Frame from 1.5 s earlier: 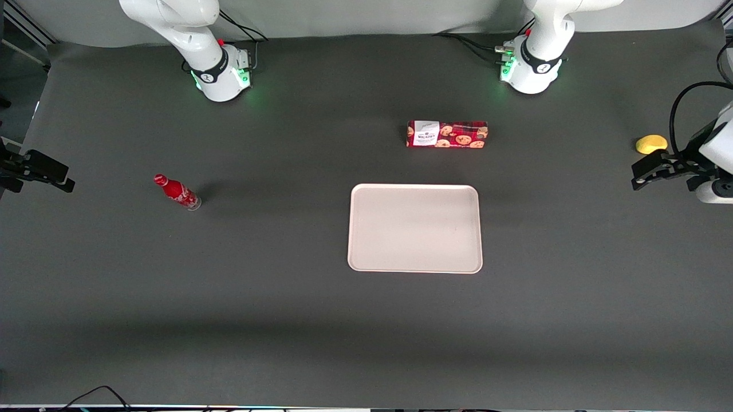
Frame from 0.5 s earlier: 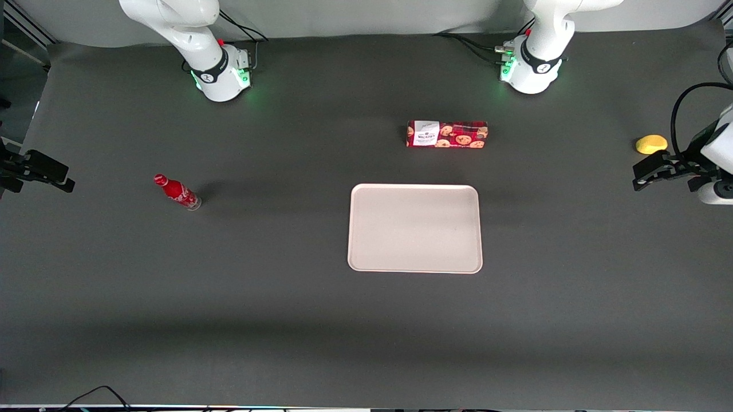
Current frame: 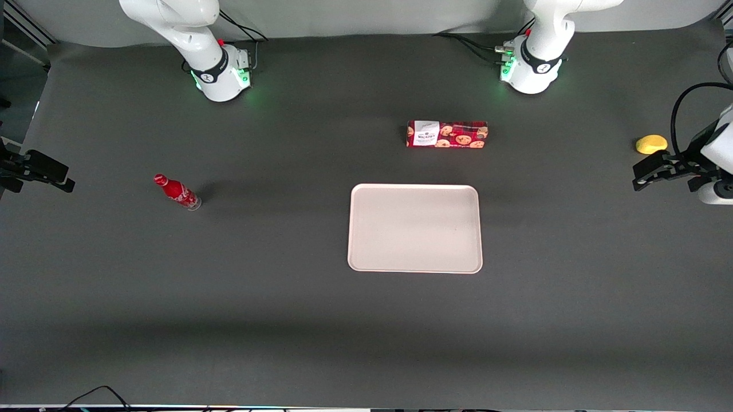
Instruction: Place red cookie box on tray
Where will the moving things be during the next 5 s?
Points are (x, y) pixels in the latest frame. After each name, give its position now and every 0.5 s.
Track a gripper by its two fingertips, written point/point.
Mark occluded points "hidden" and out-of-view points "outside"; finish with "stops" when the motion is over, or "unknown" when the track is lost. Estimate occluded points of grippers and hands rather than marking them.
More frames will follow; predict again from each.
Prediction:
gripper: (637, 186)/(688, 186) (634, 184)/(684, 185) (568, 164)/(617, 173) (505, 129)/(545, 150) (472, 118)/(499, 145) (461, 109)/(478, 137) (450, 109)/(459, 134) (442, 103)/(445, 128) (439, 99)/(442, 124) (440, 101)/(443, 125) (441, 107)/(444, 132)

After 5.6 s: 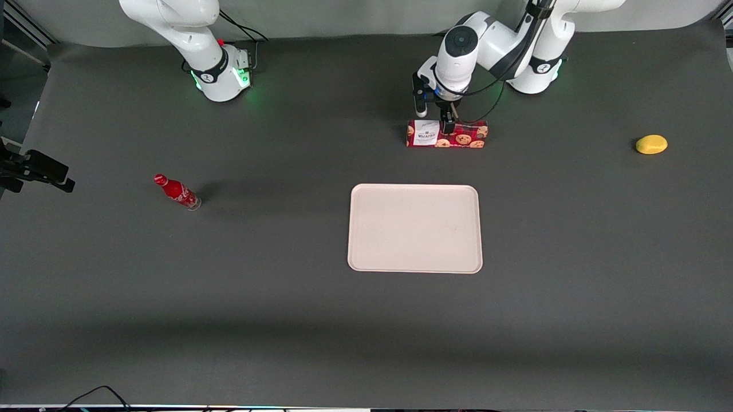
red cookie box: (448, 134) (448, 134) (447, 135) (443, 136) (438, 134) (437, 133) (443, 127) (450, 142) (453, 173) (449, 202) (457, 216)
gripper: (440, 105)/(444, 131) (441, 112)/(444, 137) (449, 134)/(451, 146) (439, 131)/(440, 134) (437, 132)/(438, 135) (437, 132)/(437, 134) (442, 127)/(443, 129) (449, 138)/(452, 140) (450, 170)/(453, 170) (444, 202)/(447, 203) (452, 217)/(455, 217)

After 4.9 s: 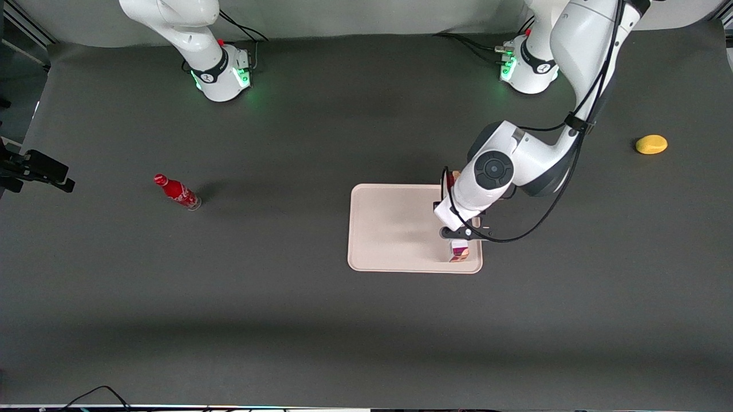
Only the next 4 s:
gripper: (451, 215)/(453, 215) (451, 221)/(454, 221) (446, 222)/(459, 222) (440, 222)/(470, 222) (449, 223)/(482, 223) (500, 176)/(544, 180) (585, 113)/(636, 111) (599, 140)/(647, 138) (608, 169)/(658, 166)

